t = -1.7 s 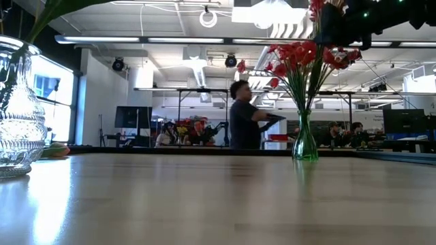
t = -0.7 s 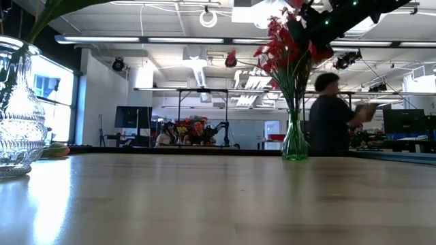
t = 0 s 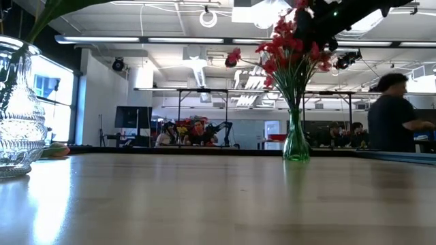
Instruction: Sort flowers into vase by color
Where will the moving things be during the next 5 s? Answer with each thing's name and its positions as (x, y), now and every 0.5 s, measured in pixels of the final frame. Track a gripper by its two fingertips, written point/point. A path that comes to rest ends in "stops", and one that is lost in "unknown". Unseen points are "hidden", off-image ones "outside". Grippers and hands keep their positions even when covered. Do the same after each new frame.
pink tulip: (40, 152) (40, 152) (40, 152) (40, 152) (40, 152) (40, 152) (40, 152) (40, 152) (46, 152) (57, 152) (98, 103)
robot's left gripper: outside outside outside outside outside (64, 60)/(67, 59) (54, 101)/(62, 103) (42, 131)/(51, 136) (33, 149)/(42, 154) (41, 154)/(46, 156) (111, 119)/(112, 119)
robot's right gripper: (283, 50)/(291, 53) (297, 23)/(302, 29) (296, 34)/(298, 36) outside/(318, 2) outside (325, 11)/(315, 36) (314, 14)/(306, 39) stops

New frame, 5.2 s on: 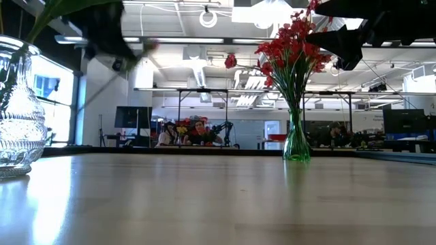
pink tulip: (123, 71) hidden hidden (20, 3) (26, 6) (25, 7) (15, 10) (22, 27) (24, 33) stops
robot's left gripper: (136, 65)/(136, 65) outside outside outside outside outside outside outside outside outside (42, 68)/(14, 52)

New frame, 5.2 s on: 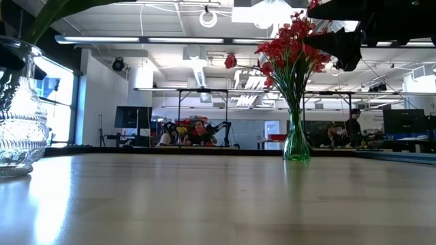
clear glass vase: (12, 110) (57, 114) (95, 116) (102, 106) (116, 110) (152, 113) (155, 115) (147, 130) (143, 133) (138, 133) (136, 133)
pink tulip: (26, 35) (51, 40) (73, 43) (87, 36) (123, 32) (159, 43) (160, 64) (158, 85) (151, 89) (143, 89) (138, 88)
pair of pink tulips: (34, 35) (62, 38) (88, 39) (107, 33) (142, 34) (170, 42) (170, 61) (169, 82) (163, 84) (154, 83) (152, 82)
robot's left gripper: (46, 69)/(25, 58) (78, 59)/(76, 55) (96, 91)/(101, 88) (106, 70)/(112, 68) (133, 64)/(136, 62) (161, 86)/(165, 86) (160, 104)/(164, 104) (152, 117)/(157, 117) (149, 123)/(156, 124) (136, 123)/(143, 126) (125, 112)/(133, 115)
robot's right gripper: (307, 16)/(303, 40) (307, 16)/(303, 41) (302, 23)/(302, 45) (299, 26)/(299, 48) (299, 26)/(299, 48) (300, 25)/(299, 47) (295, 40)/(296, 62) (289, 46)/(291, 67) (289, 46)/(291, 67) (289, 46)/(291, 67) (289, 49)/(291, 70)

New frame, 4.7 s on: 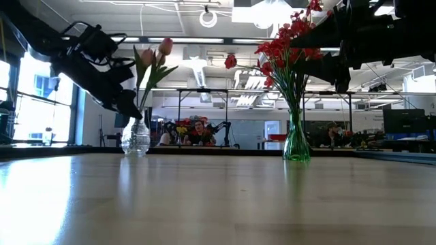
green glass vase: (296, 138) (296, 138) (296, 138) (296, 138) (297, 138) (299, 138) (307, 138) (312, 138) stops
red flower sprig: (305, 73) (305, 73) (305, 73) (305, 73) (305, 74) (307, 75) (314, 79) (320, 81) stops
bunch of red flowers: (291, 80) (291, 80) (291, 80) (291, 80) (291, 80) (293, 81) (302, 85) (308, 87) stops
robot's left gripper: (133, 118)/(141, 121) (121, 105)/(129, 107) (135, 69)/(139, 57) (115, 70)/(115, 55) (112, 85)/(110, 74) (128, 99)/(133, 98) (135, 114)/(142, 115) (136, 117)/(143, 118) (135, 118)/(142, 119) (134, 116)/(141, 118) (144, 108)/(150, 107)
robot's right gripper: (289, 46)/(291, 67) (291, 54)/(293, 75) (314, 106)/(321, 112) (293, 121)/(305, 122) (289, 124)/(301, 125) (293, 123)/(296, 123) (305, 127)/(309, 127) (309, 139)/(319, 139) (323, 143)/(335, 143) (334, 111)/(330, 120) (371, 50)/(367, 53)

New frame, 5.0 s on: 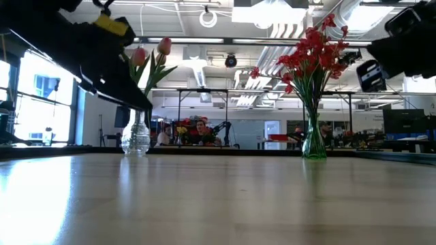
robot's left gripper: (144, 108)/(150, 107) (159, 64)/(157, 52) (129, 58)/(121, 44) (116, 61)/(107, 48) (119, 64)/(112, 53) (119, 71)/(111, 59) (119, 71)/(111, 59) (118, 69)/(109, 57) (113, 61)/(100, 46) stops
robot's right gripper: (371, 50)/(367, 53) (369, 43)/(366, 45) (369, 43)/(366, 45) (369, 43)/(366, 45) (357, 50)/(355, 52) (348, 59)/(346, 60) (344, 63)/(343, 64) (344, 63)/(343, 64) (348, 60)/(346, 62) stops

